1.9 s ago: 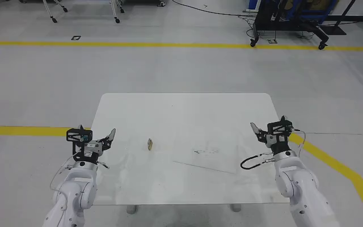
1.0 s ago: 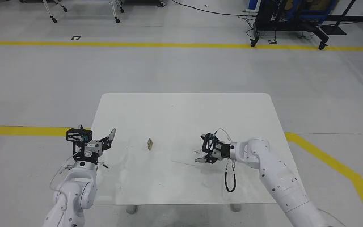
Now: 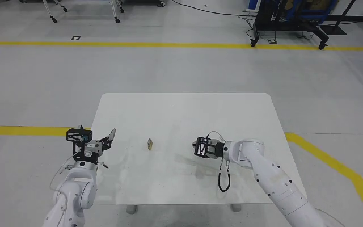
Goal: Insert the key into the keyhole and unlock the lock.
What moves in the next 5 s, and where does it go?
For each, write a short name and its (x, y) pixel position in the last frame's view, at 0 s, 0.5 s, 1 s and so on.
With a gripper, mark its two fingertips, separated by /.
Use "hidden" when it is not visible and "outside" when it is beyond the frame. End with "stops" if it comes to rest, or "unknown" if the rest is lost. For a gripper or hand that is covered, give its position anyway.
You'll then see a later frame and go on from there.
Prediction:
small silver key: hidden hidden hidden hidden hidden hidden (211, 126) (214, 120) (202, 118) (193, 122) (191, 124)
robot's left gripper: (82, 126)/(119, 131) (82, 126)/(119, 131) (141, 108)/(167, 129) (171, 117)/(187, 141) (168, 122)/(183, 146) (168, 115)/(185, 140) (162, 108)/(180, 133) (171, 117)/(179, 142) (173, 112)/(165, 123) (185, 121)/(184, 128) (188, 123)/(188, 128)
robot's right gripper: (193, 147)/(193, 147) (193, 148)/(193, 148) (193, 148)/(193, 148) (193, 148)/(193, 148) (193, 147)/(193, 146) (207, 133)/(207, 133) (210, 121)/(210, 121) (217, 115)/(217, 115) (207, 110)/(207, 110) (197, 114)/(197, 114) (193, 117)/(193, 117)

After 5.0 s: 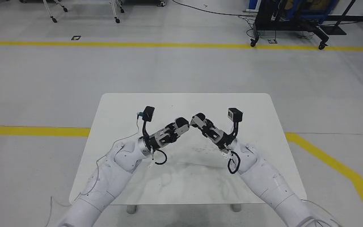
small silver key: (191, 124) (188, 121) (185, 118) (188, 128) (191, 138) (194, 141) (197, 141) (201, 140) stops
robot's left gripper: (188, 122)/(188, 128) (188, 125)/(188, 125) (182, 119)/(182, 119) (180, 122)/(180, 122) (190, 141)/(190, 141) (191, 144)/(191, 144) (191, 144)/(191, 144) (186, 128)/(187, 138) (182, 125)/(185, 142) (134, 140)/(157, 159) (138, 140)/(158, 150)
robot's right gripper: (193, 117)/(193, 117) (191, 117)/(191, 117) (192, 122)/(188, 115) (194, 131)/(192, 119) (200, 154)/(197, 136) (195, 147)/(195, 140) (193, 144)/(193, 144) (200, 142)/(200, 142) (204, 140)/(204, 140) stops

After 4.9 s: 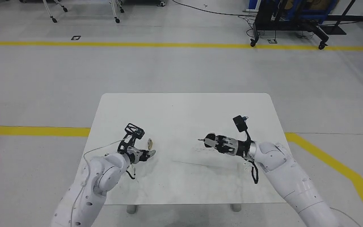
small silver key: (202, 140) (202, 140) (202, 140) (202, 139) (203, 136) (198, 134) (189, 125) (183, 121) (182, 121) (191, 115) (198, 112)
brass padlock: (150, 144) (152, 143) (154, 142) (158, 138) (167, 132) (172, 129) (177, 131) (177, 130) (173, 126) (175, 120) (178, 116)
robot's left gripper: (134, 141)/(157, 154) (149, 141)/(154, 144) (149, 143)/(149, 144) (156, 138)/(156, 138) (167, 127)/(167, 127) (172, 125)/(172, 125) (181, 131)/(181, 131) (180, 126)/(180, 126) (177, 120)/(177, 120) (178, 118)/(178, 118) (182, 111)/(182, 111)
robot's right gripper: (204, 140)/(204, 140) (204, 140)/(204, 140) (204, 140)/(204, 140) (204, 140)/(204, 140) (203, 137)/(203, 137) (205, 135)/(205, 135) (187, 122)/(187, 122) (186, 120)/(186, 120) (184, 121)/(184, 121) (188, 118)/(188, 118) (203, 112)/(203, 113)

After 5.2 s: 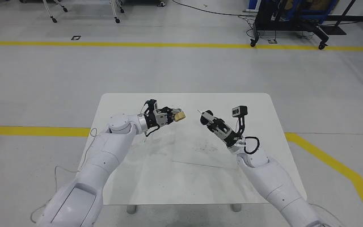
small silver key: (200, 112) (188, 120) (187, 121) (185, 121) (185, 121) (185, 120) (185, 120) (185, 120) (184, 117) (182, 114) (180, 113)
brass padlock: (179, 115) (181, 114) (181, 114) (181, 114) (180, 114) (180, 114) (180, 115) (180, 114) (180, 113) (178, 110) (176, 108)
robot's left gripper: (182, 111)/(182, 111) (184, 110)/(184, 109) (182, 109)/(182, 109) (182, 110)/(182, 110) (182, 111)/(182, 111) (181, 110)/(181, 110) (181, 110)/(181, 110) (181, 111)/(181, 111) (182, 111)/(182, 111) (179, 106)/(179, 106) (176, 103)/(176, 102)
robot's right gripper: (203, 112)/(203, 113) (190, 120)/(190, 121) (187, 123)/(187, 123) (186, 121)/(186, 121) (186, 119)/(186, 120) (187, 120)/(187, 120) (187, 120)/(187, 120) (185, 120)/(185, 120) (184, 115)/(185, 117) (186, 110)/(188, 126) (191, 108)/(181, 124)

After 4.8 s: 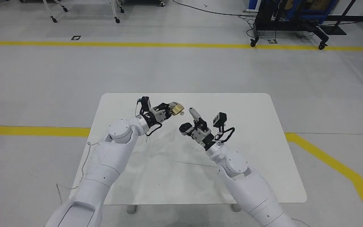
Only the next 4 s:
small silver key: (181, 112) (180, 114) (179, 114) (178, 114) (178, 114) (179, 113) (183, 117) (190, 131) (197, 145)
brass padlock: (176, 108) (176, 109) (176, 109) (175, 109) (175, 109) (175, 108) (179, 112) (186, 125) (194, 139)
robot's left gripper: (178, 104)/(178, 103) (177, 104)/(177, 104) (177, 105)/(177, 104) (176, 103)/(176, 103) (176, 103)/(176, 103) (178, 104)/(178, 104) (177, 100)/(177, 100) (181, 107)/(181, 107) (193, 134)/(193, 134)
robot's right gripper: (193, 107)/(182, 125) (182, 110)/(177, 118) (180, 113)/(179, 113) (182, 110)/(179, 114) (180, 110)/(176, 117) (179, 113)/(179, 113) (180, 111)/(179, 113) (227, 101)/(205, 118) (240, 102)/(217, 117)

